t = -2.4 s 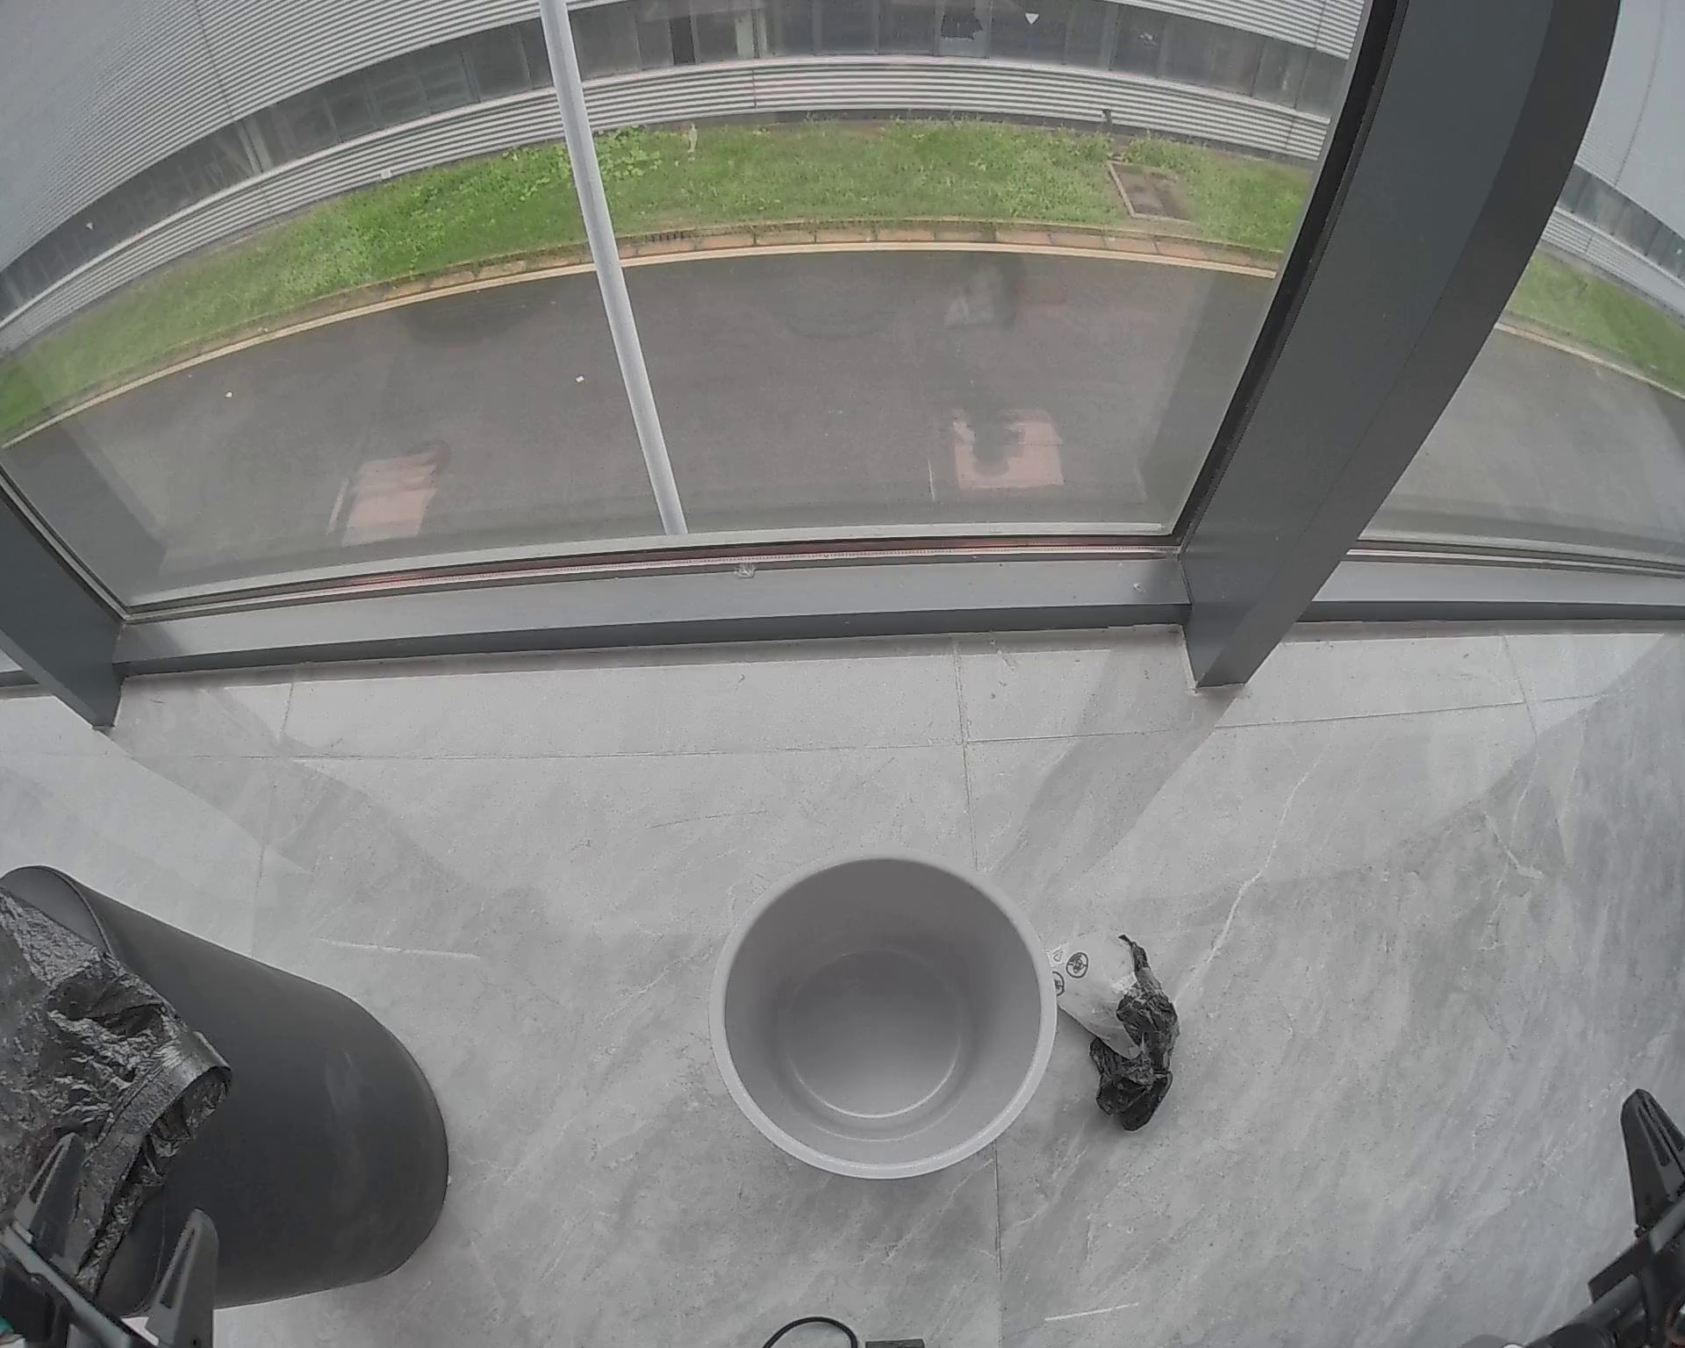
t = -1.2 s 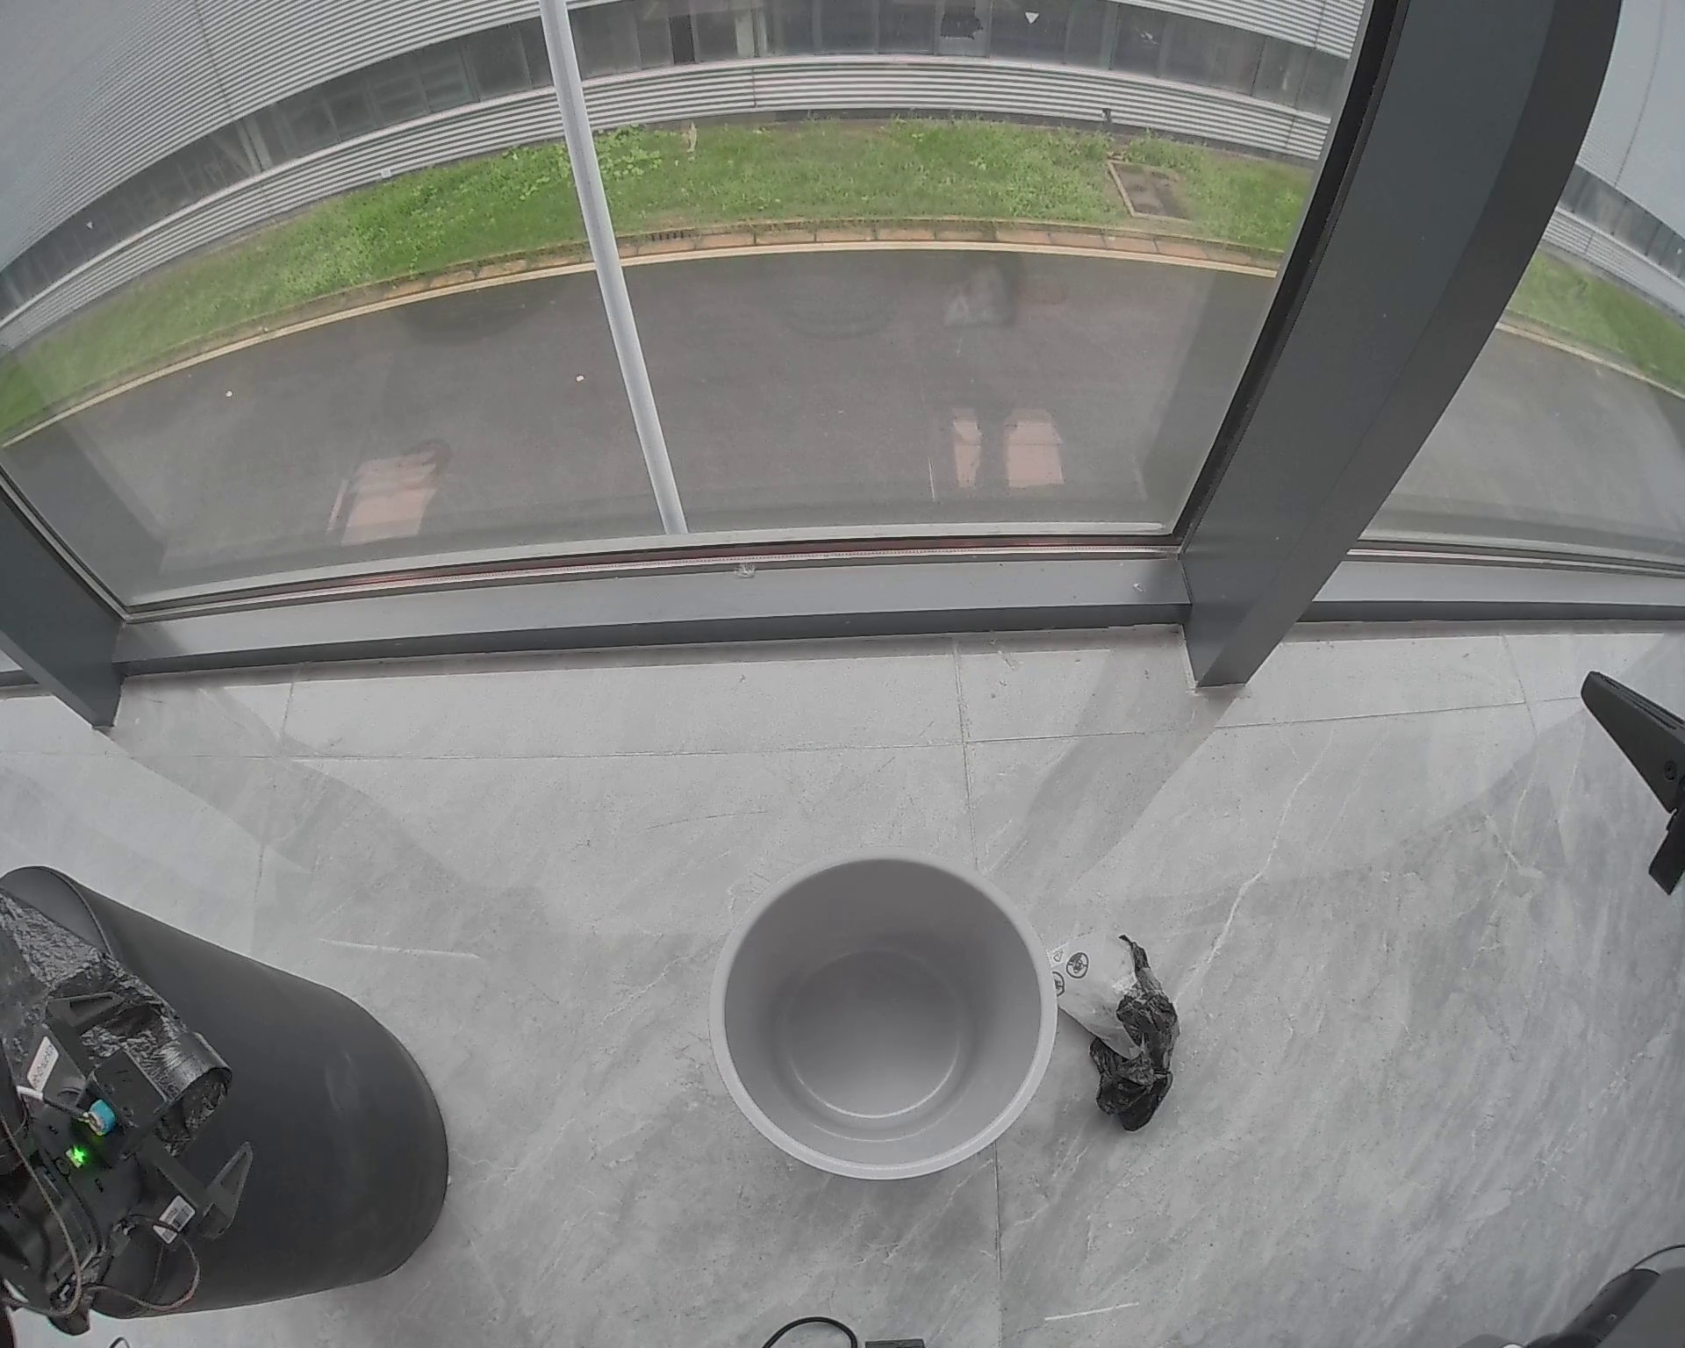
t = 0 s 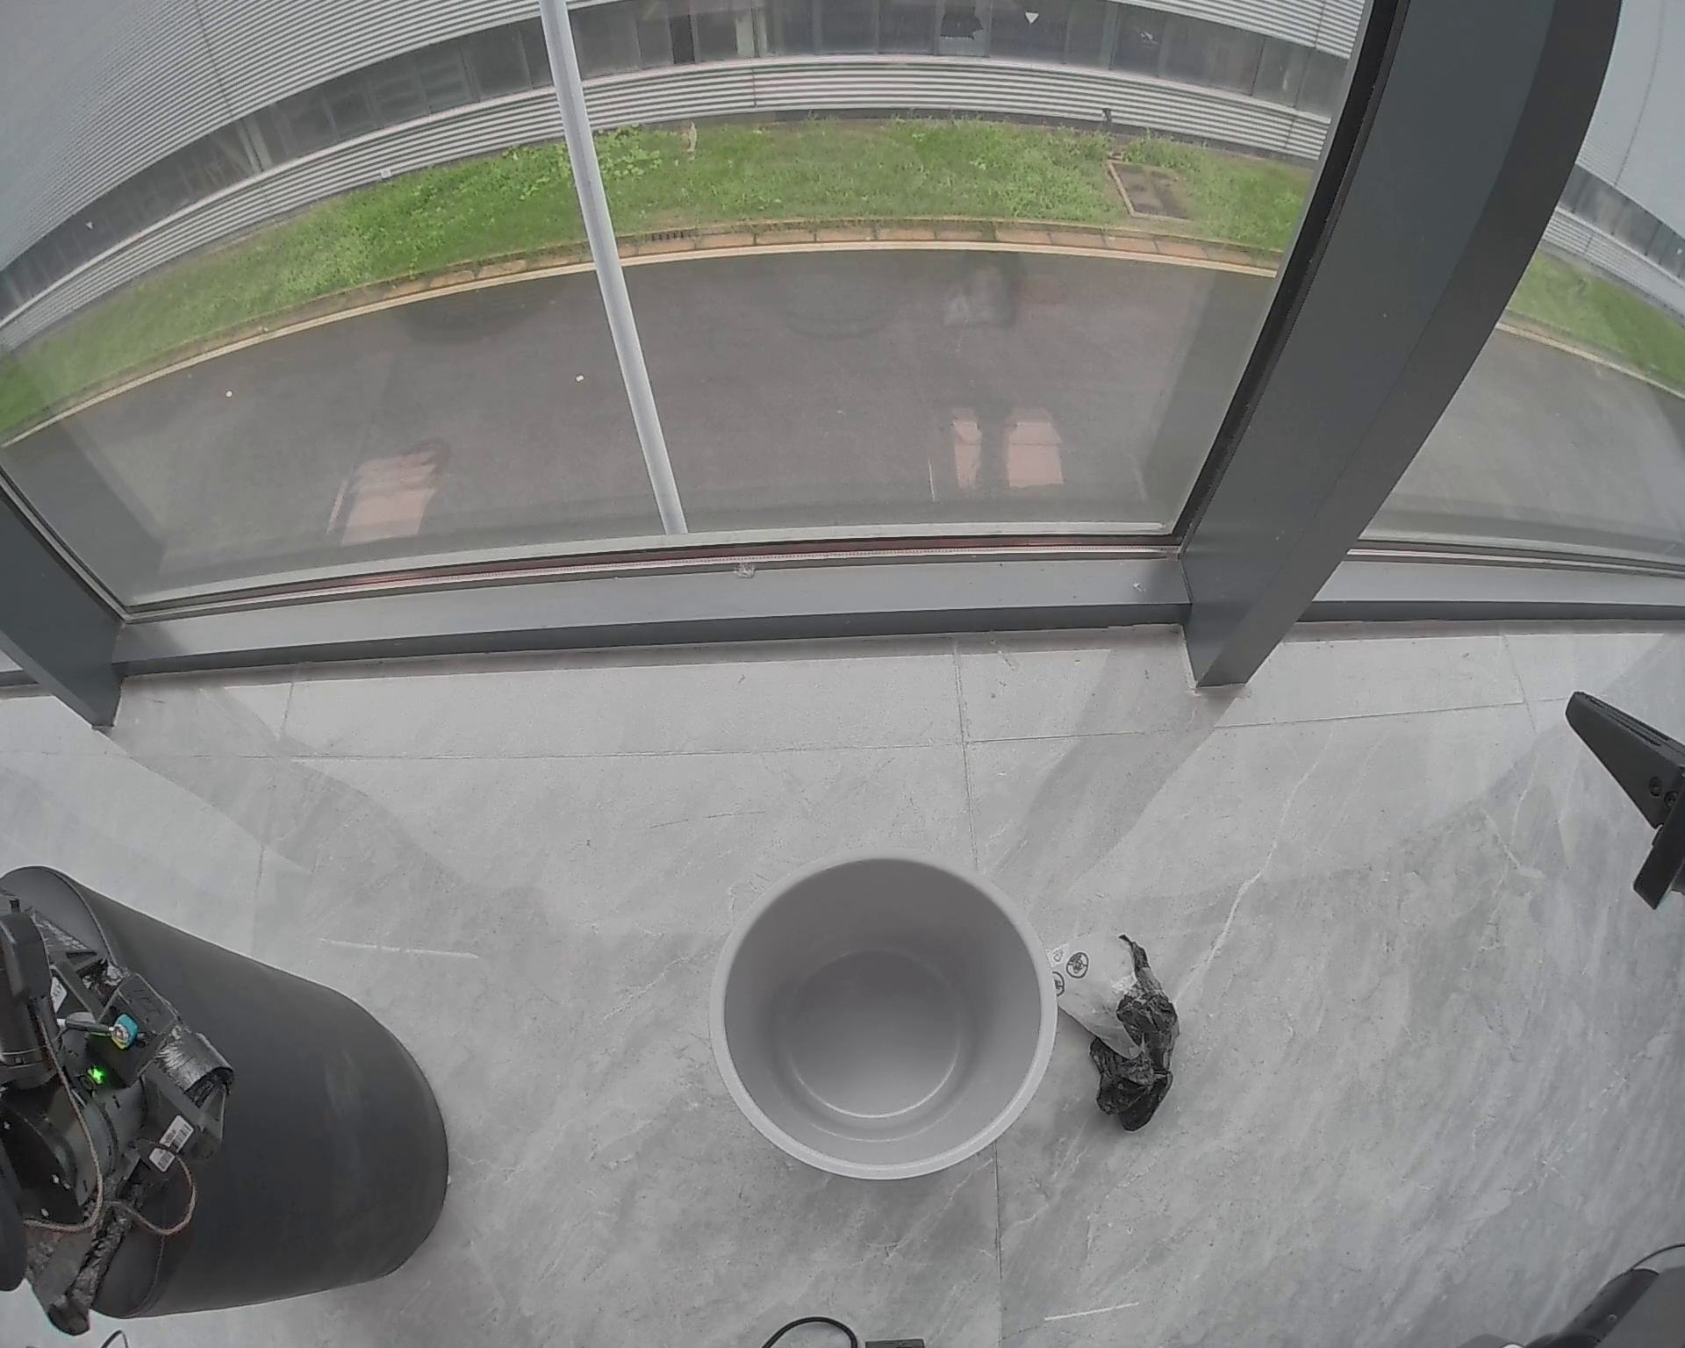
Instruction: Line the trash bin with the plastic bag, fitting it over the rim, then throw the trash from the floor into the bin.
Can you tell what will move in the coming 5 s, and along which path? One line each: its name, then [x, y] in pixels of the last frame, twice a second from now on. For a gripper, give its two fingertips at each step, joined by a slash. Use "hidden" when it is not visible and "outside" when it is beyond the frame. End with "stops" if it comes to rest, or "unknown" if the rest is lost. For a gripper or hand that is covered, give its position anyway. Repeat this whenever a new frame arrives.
black plastic bag: [95, 1085] [90, 1089] [94, 1094] [166, 935] [446, 626] [612, 495] [615, 495] [606, 493] [562, 482] [560, 498] [621, 618]
robot's left gripper: [107, 967]/[217, 1088] [138, 1015]/[165, 1044] [175, 957]/[180, 961] [182, 670]/[186, 666] [400, 323]/[405, 314] [532, 164]/[538, 153] [556, 175]/[563, 164] [536, 176]/[542, 165] [518, 174]/[524, 162] [514, 170]/[520, 158] [539, 229]/[545, 217]
robot's right gripper: [1579, 701]/[1582, 701] [1577, 706]/[1581, 705] [1580, 705]/[1583, 704] [1580, 686]/[1584, 685] [1386, 694]/[1391, 693] [1021, 758]/[1091, 731] [795, 865]/[973, 780] [738, 836]/[912, 757] [698, 755]/[866, 688] [683, 794]/[839, 726] [786, 836]/[793, 833]

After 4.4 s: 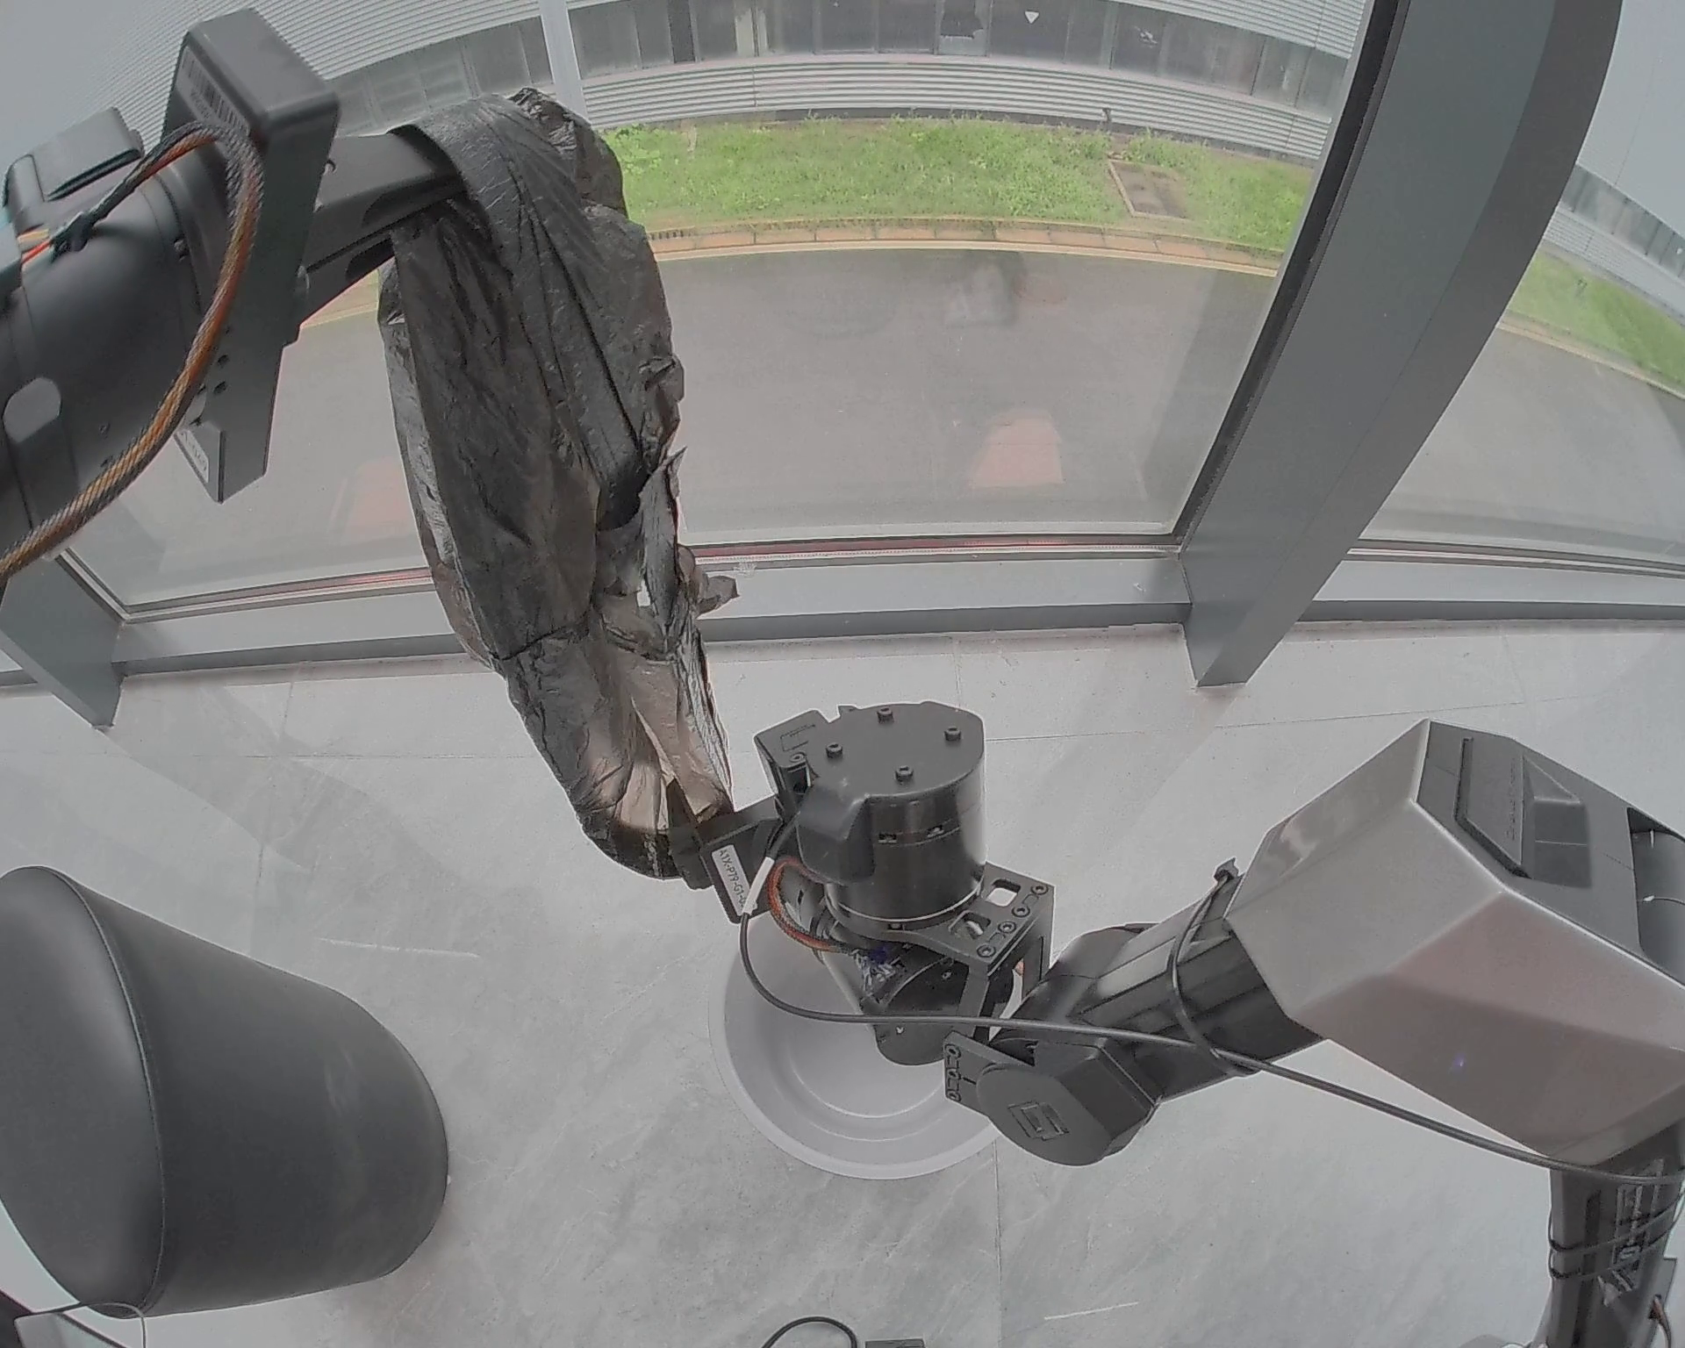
black plastic bag: [548, 474] [609, 594] [679, 753] [793, 942] [879, 986] [933, 981] [958, 979] [959, 975] [897, 954] [877, 947] [858, 940]
robot's left gripper: [515, 171]/[521, 159] [527, 194]/[532, 182] [553, 415]/[558, 405] [579, 631]/[583, 624] [683, 708]/[687, 702] [745, 715]/[749, 709] [836, 741]/[841, 735] [806, 762]/[810, 756] [771, 764]/[775, 759] [743, 762]/[746, 758] [733, 769]/[737, 766]
robot's right gripper: [682, 787]/[840, 719] [769, 809]/[779, 804] [829, 1022]/[835, 1017] [959, 1234]/[963, 1229] [1030, 1232]/[1033, 1227] [1070, 1166]/[1073, 1161] [1152, 1181]/[1154, 1176] [1070, 1109]/[1073, 1104] [974, 1033]/[978, 1029] [922, 1000]/[927, 997] [869, 975]/[873, 973]

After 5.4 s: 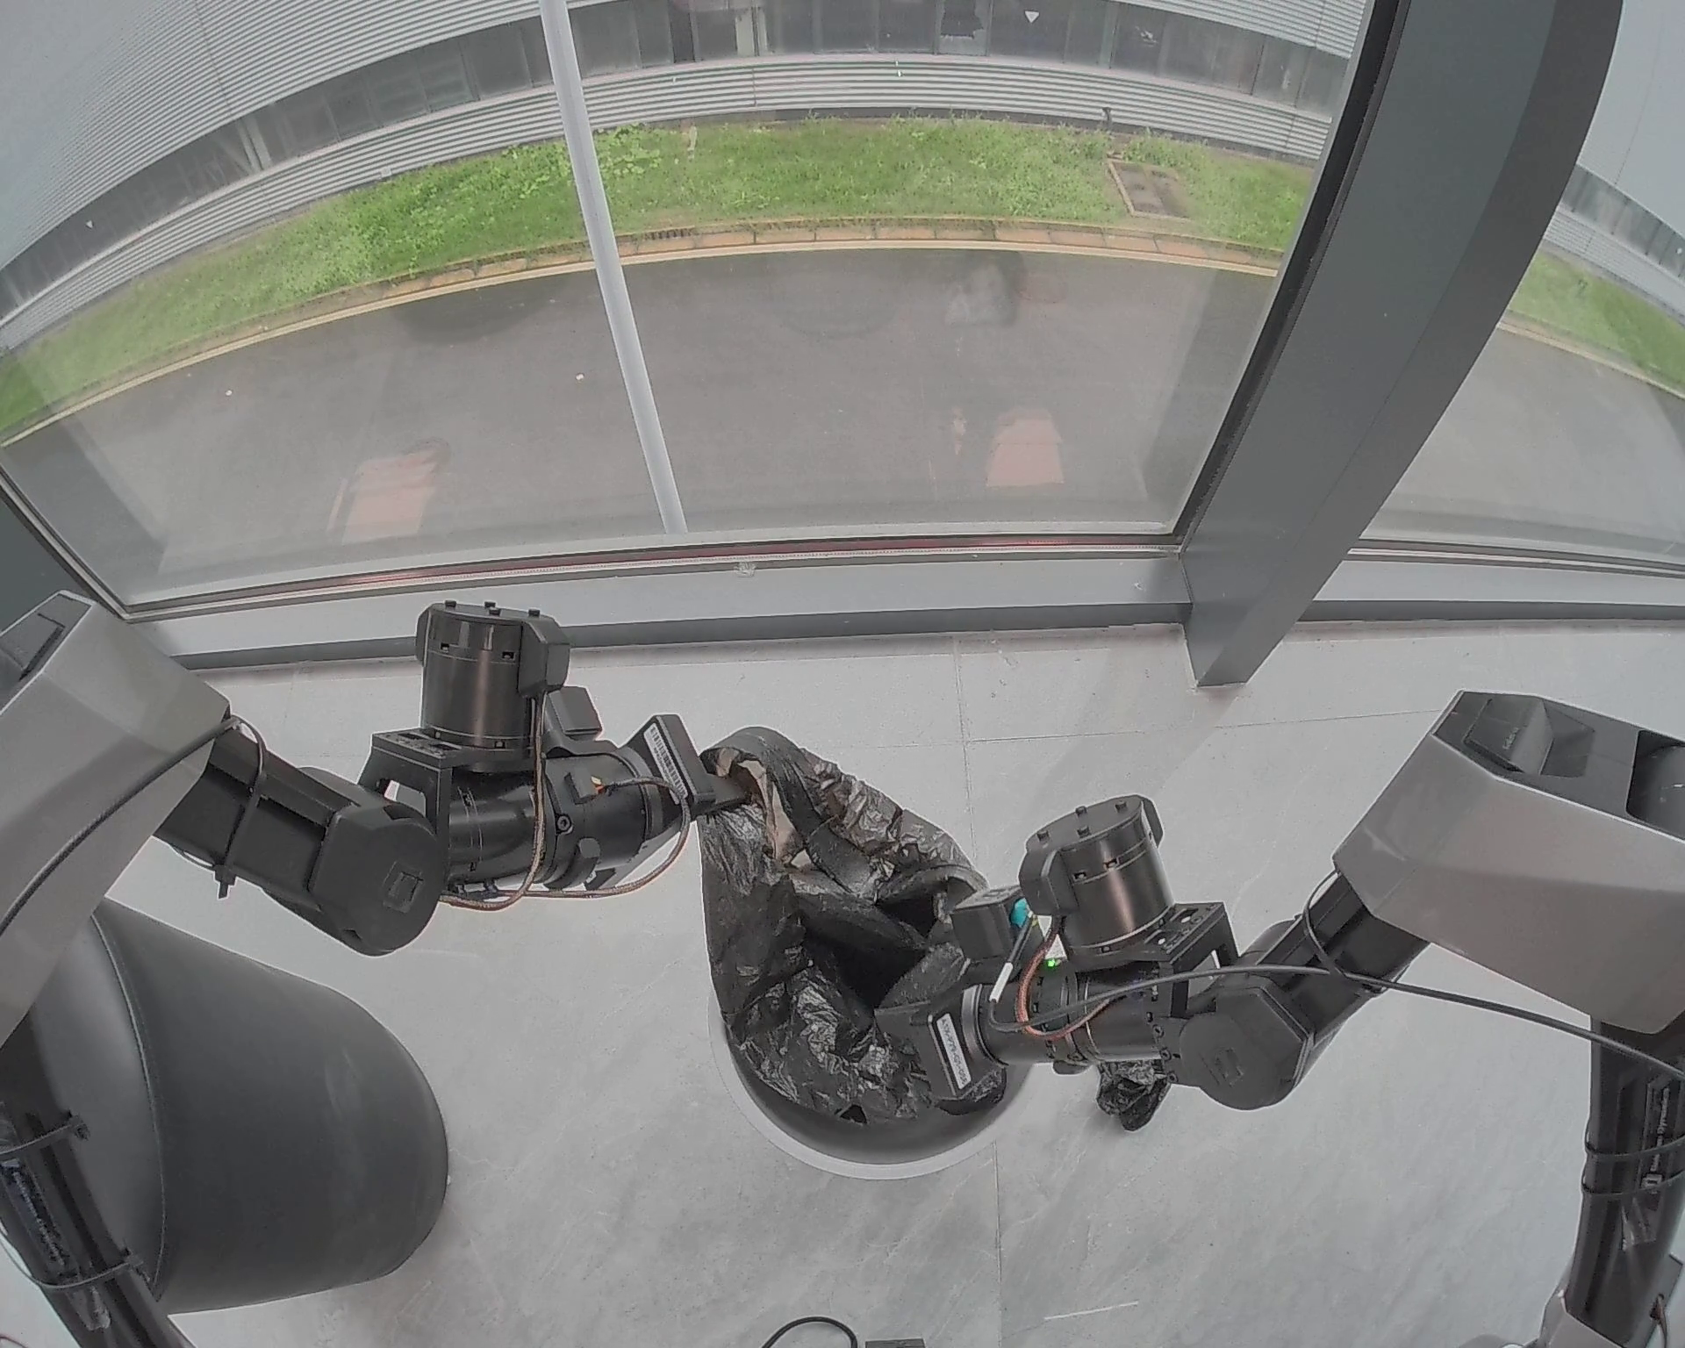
black plastic bag: [842, 935] [871, 1005] [881, 1046] [892, 1064] [902, 1085] [900, 1079] [877, 1058] [876, 1057] [875, 1056] [873, 1053] [874, 1041]
robot's left gripper: [739, 801]/[743, 797] [751, 876]/[755, 873] [721, 930]/[726, 926] [716, 957]/[721, 954] [715, 982]/[720, 979] [721, 989]/[725, 986] [726, 988]/[731, 985] [728, 983]/[733, 980] [731, 969]/[736, 966] stops
robot's right gripper: [883, 1016]/[887, 1013] [970, 1108]/[974, 1104] [1008, 1120]/[1012, 1116] [1040, 1163]/[1044, 1159] [1066, 1160]/[1070, 1156] [1071, 1180]/[1113, 1144] [1045, 1134]/[1145, 1055] [915, 1054]/[1024, 954] [879, 1089]/[978, 988] [913, 1057]/[1016, 963] [928, 998]/[1043, 909]

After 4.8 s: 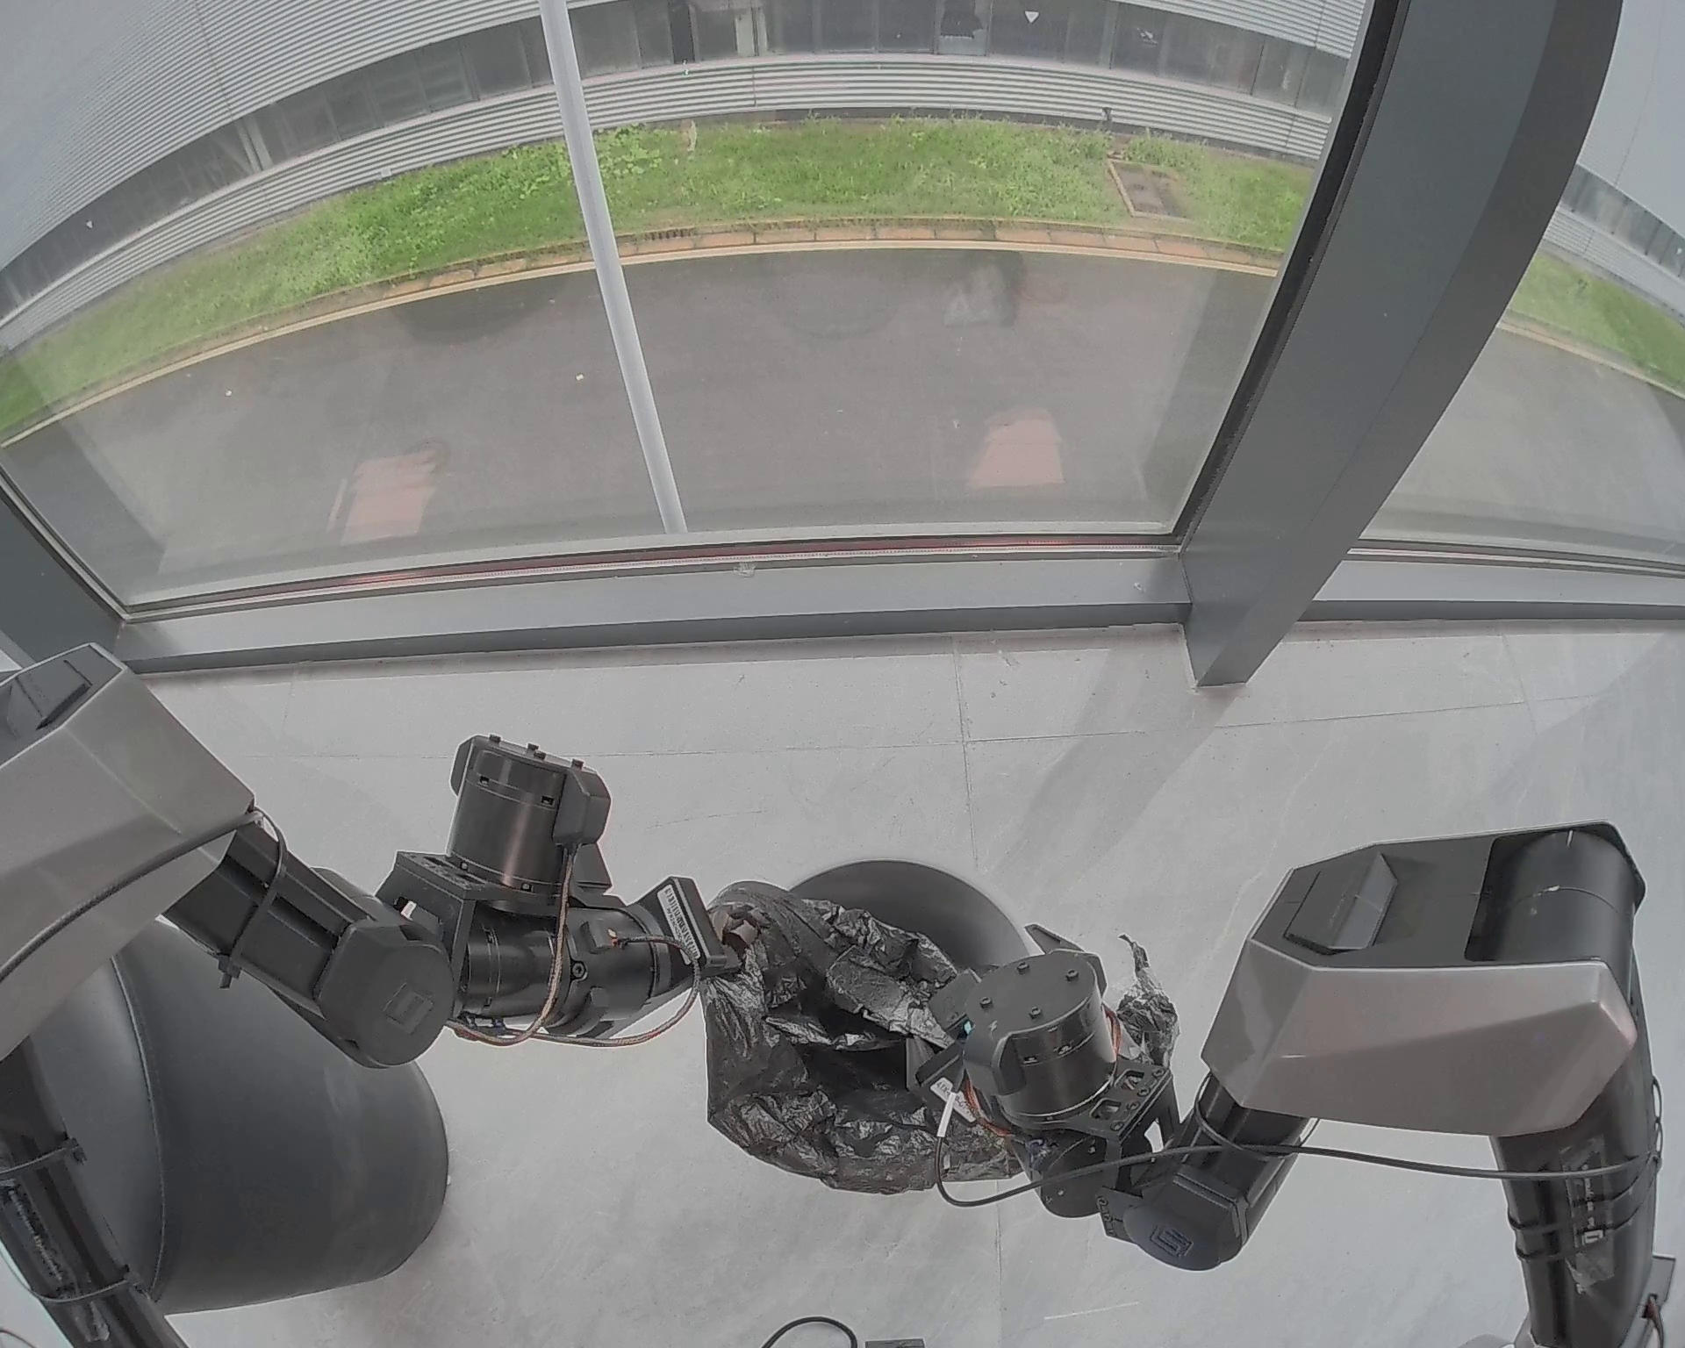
black plastic bag: [871, 1048] [877, 1032] [885, 1014] [886, 996] stops
robot's left gripper: [733, 969]/[737, 966] [733, 968]/[738, 965] [739, 938]/[743, 935] [728, 912]/[732, 910] [716, 918]/[720, 916] [713, 933]/[724, 927] [640, 948]/[746, 905] [620, 946]/[728, 907] [613, 967]/[720, 934] [626, 980]/[729, 948] [633, 1007]/[735, 976]
robot's right gripper: [920, 1025]/[1030, 934] [951, 953]/[1073, 869] [994, 871]/[1122, 803] [1008, 834]/[1134, 776] [1004, 823]/[1129, 771] [1008, 836]/[1132, 784] stops

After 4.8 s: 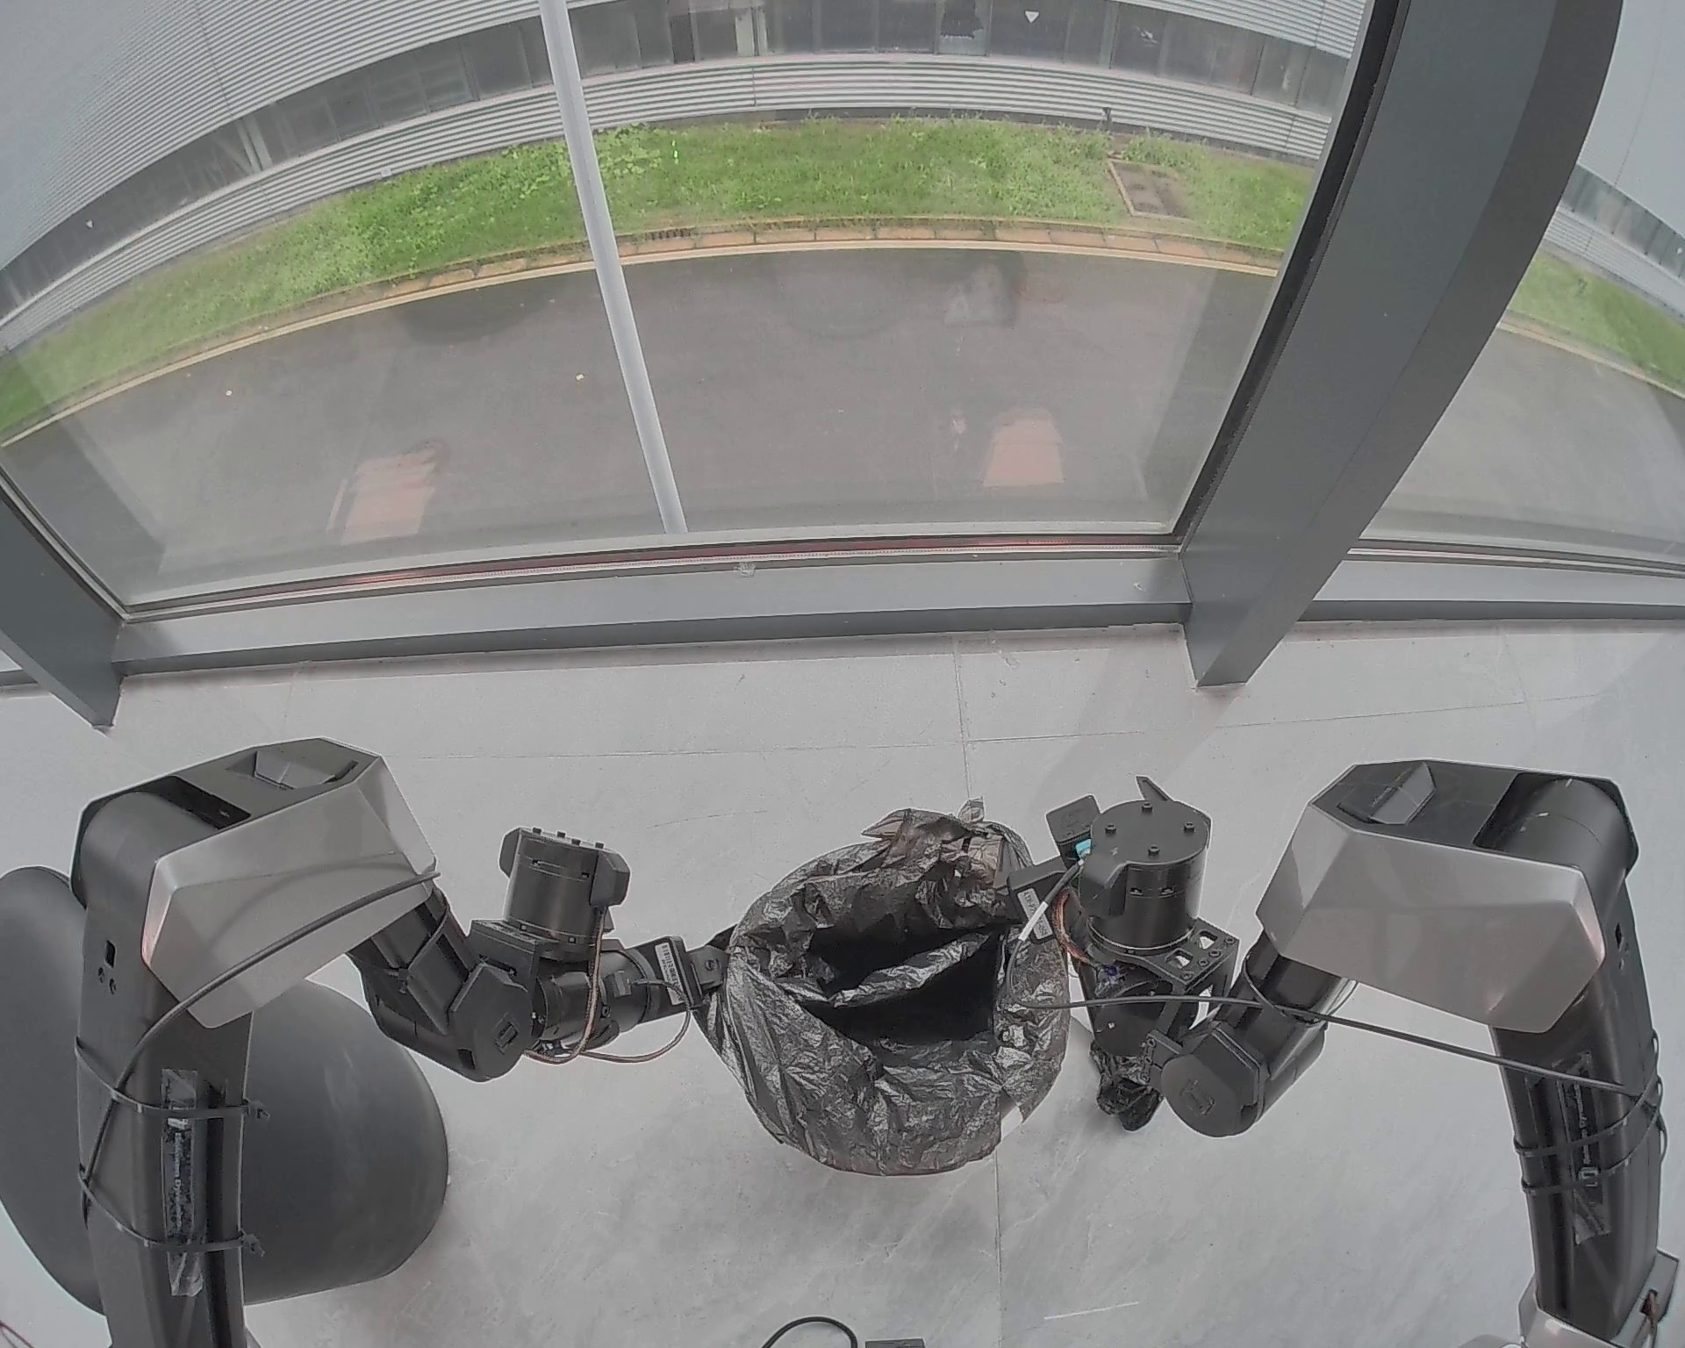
robot's left gripper: [632, 1001]/[734, 970] [633, 1010]/[735, 979] [626, 1004]/[729, 973] [591, 1035]/[704, 998] [631, 1069]/[752, 1039] [665, 1102]/[789, 1082] [659, 1067]/[781, 1058] [628, 1072]/[747, 1060] [614, 1070]/[735, 1058] [617, 1076]/[736, 1064] [628, 1079]/[744, 1066]
robot's right gripper: [1016, 837]/[1138, 787] [1015, 840]/[1138, 789] [1014, 833]/[1138, 784] [1012, 831]/[1137, 783] [1040, 805]/[1165, 764] [1042, 810]/[1166, 769] [1041, 814]/[1165, 773] stops

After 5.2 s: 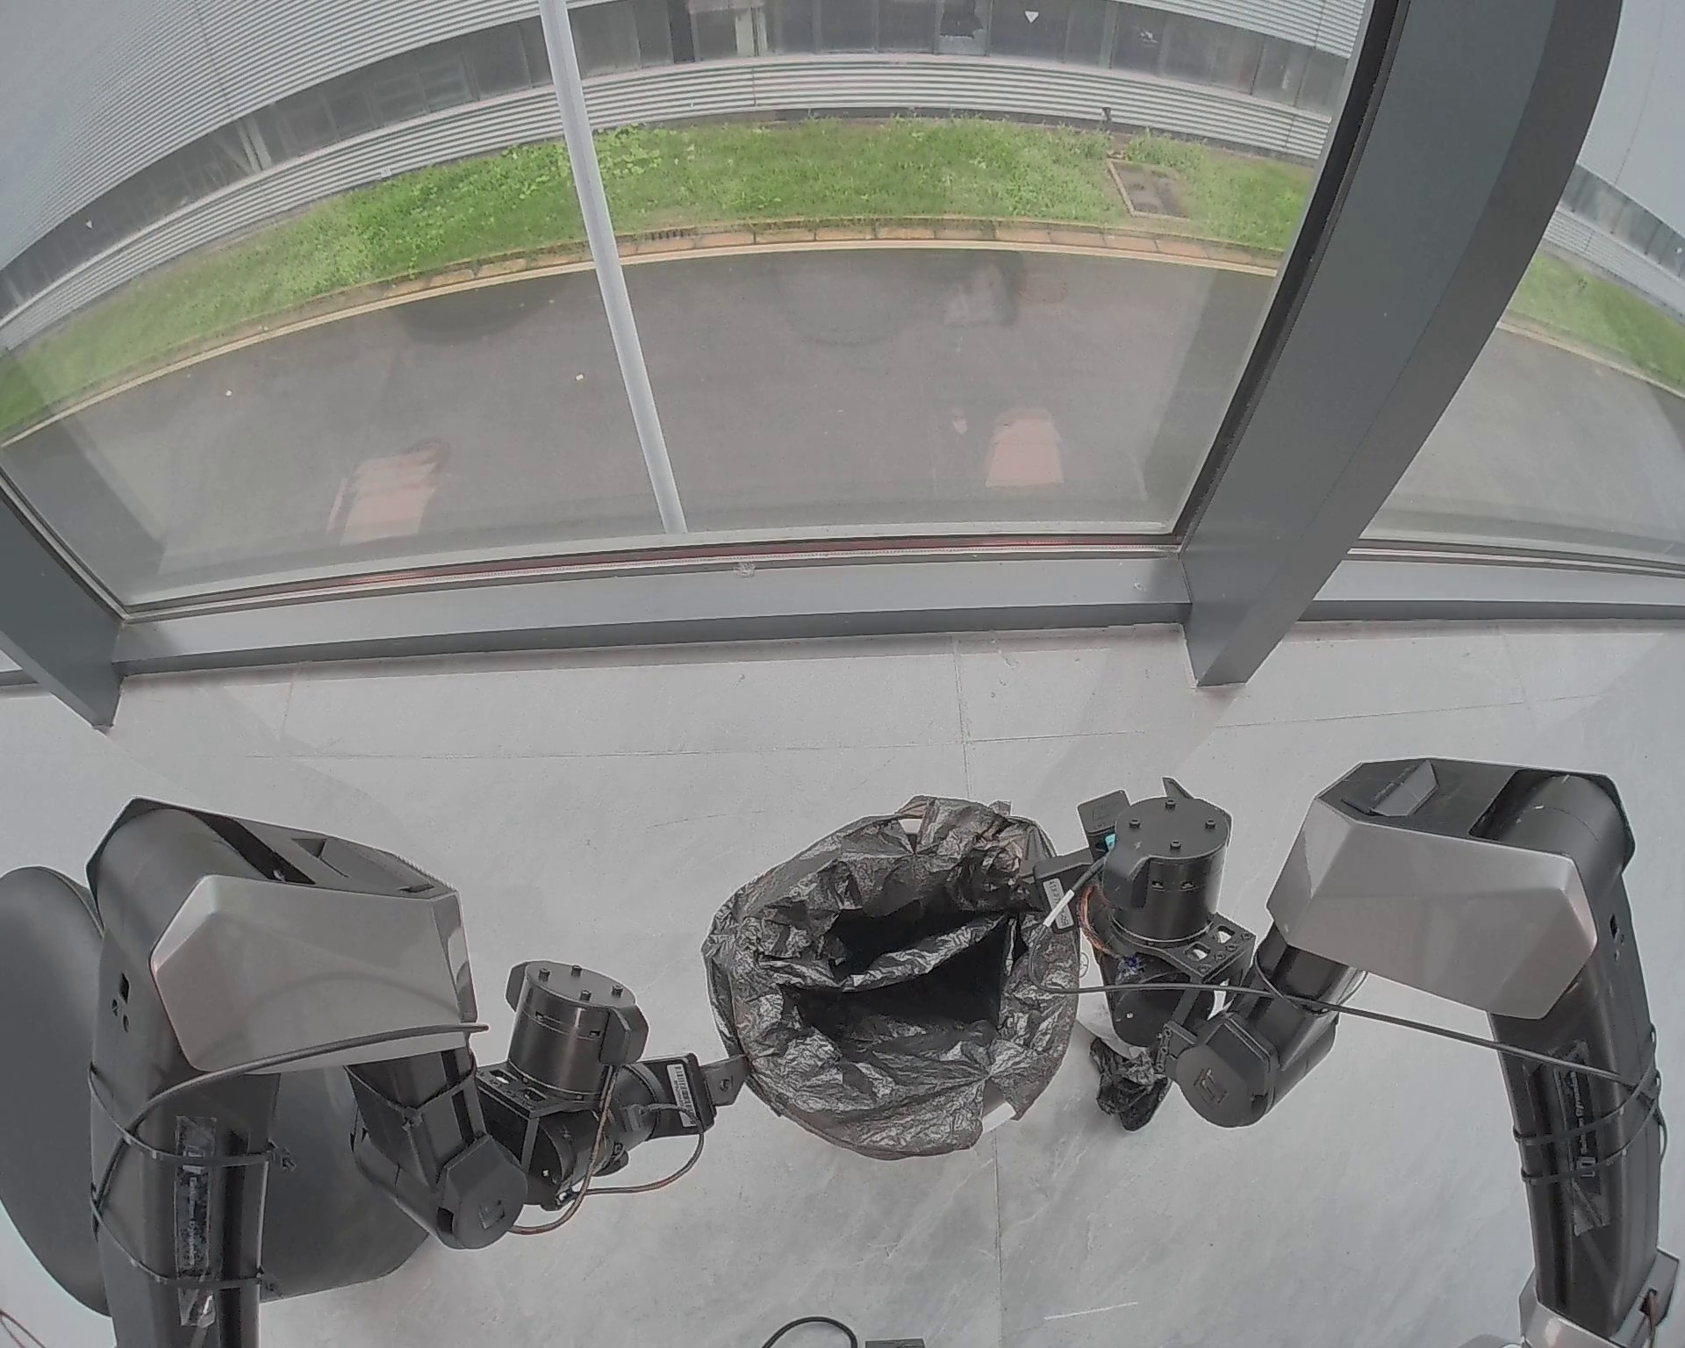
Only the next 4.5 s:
robot's left gripper: [625, 1081]/[741, 1068] [597, 978]/[718, 955] [519, 855]/[639, 821] [467, 815]/[580, 770] [461, 814]/[572, 768] [462, 818]/[573, 773] [467, 829]/[578, 785] [471, 836]/[582, 791] [474, 842]/[584, 796] [479, 854]/[589, 809]
robot's right gripper: [1040, 829]/[1163, 788] [1057, 821]/[1180, 786] [1039, 822]/[1164, 791] [1036, 819]/[1163, 789] [983, 861]/[1113, 809] [981, 822]/[1107, 755] [938, 808]/[1065, 745] [913, 845]/[1039, 780] [908, 853]/[1029, 791] [921, 867]/[1036, 808]

